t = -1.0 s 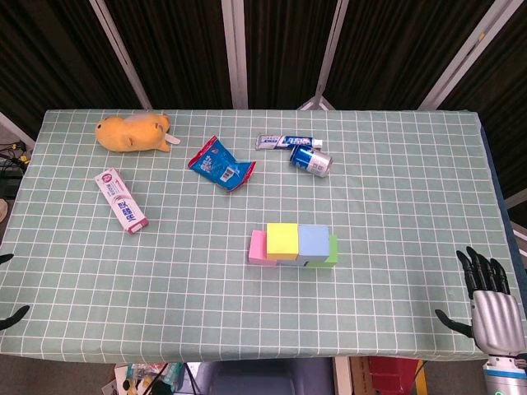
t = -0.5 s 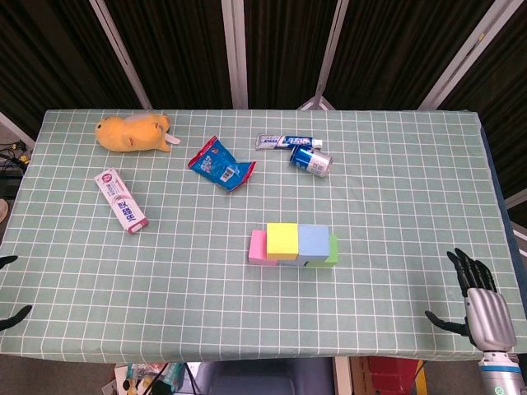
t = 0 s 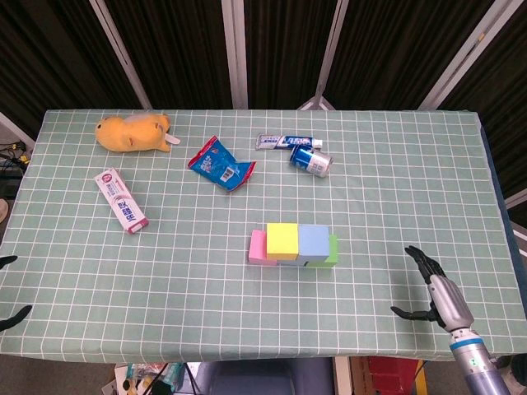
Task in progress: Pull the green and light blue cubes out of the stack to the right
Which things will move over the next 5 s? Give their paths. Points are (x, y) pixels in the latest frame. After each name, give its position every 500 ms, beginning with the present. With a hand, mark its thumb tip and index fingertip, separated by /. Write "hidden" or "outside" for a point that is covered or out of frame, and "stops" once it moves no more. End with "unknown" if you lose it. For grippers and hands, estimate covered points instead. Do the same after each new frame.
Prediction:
green cube: (321, 250) (321, 250) (321, 250) (321, 250) (326, 244) (369, 221) (384, 226) (385, 237) stops
light blue cube: (313, 243) (313, 243) (313, 243) (313, 243) (310, 235) (304, 216) (302, 218) (317, 221) (315, 221) stops
right robot hand: (392, 309)/(406, 249) (362, 287)/(376, 233) (333, 278)/(347, 227) (320, 270)/(331, 228) (322, 260)/(332, 226) (362, 235)/(378, 206) (377, 240)/(394, 212) (375, 257)/(398, 207) (357, 296)/(371, 239) (327, 293)/(340, 241) (313, 272)/(328, 222)

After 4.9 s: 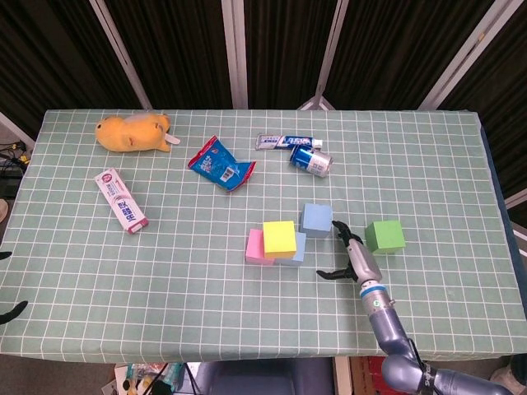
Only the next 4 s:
light blue cube: (290, 249) (290, 249) (291, 247) (298, 234) (341, 219) (374, 223) (379, 257) (373, 277) (371, 280)
light blue cube: (315, 221) (296, 220) (284, 218) (280, 207) (283, 204) stops
yellow cube: (279, 239) (279, 239) (279, 235) (275, 223) (262, 216) (253, 212) stops
right robot hand: (317, 272)/(333, 222) (295, 272)/(311, 221) (284, 262)/(298, 219) (289, 247)/(304, 215) (330, 230)/(349, 203) (361, 235)/(381, 207) (369, 271)/(384, 239) (365, 289)/(376, 243) (387, 280)/(411, 227)

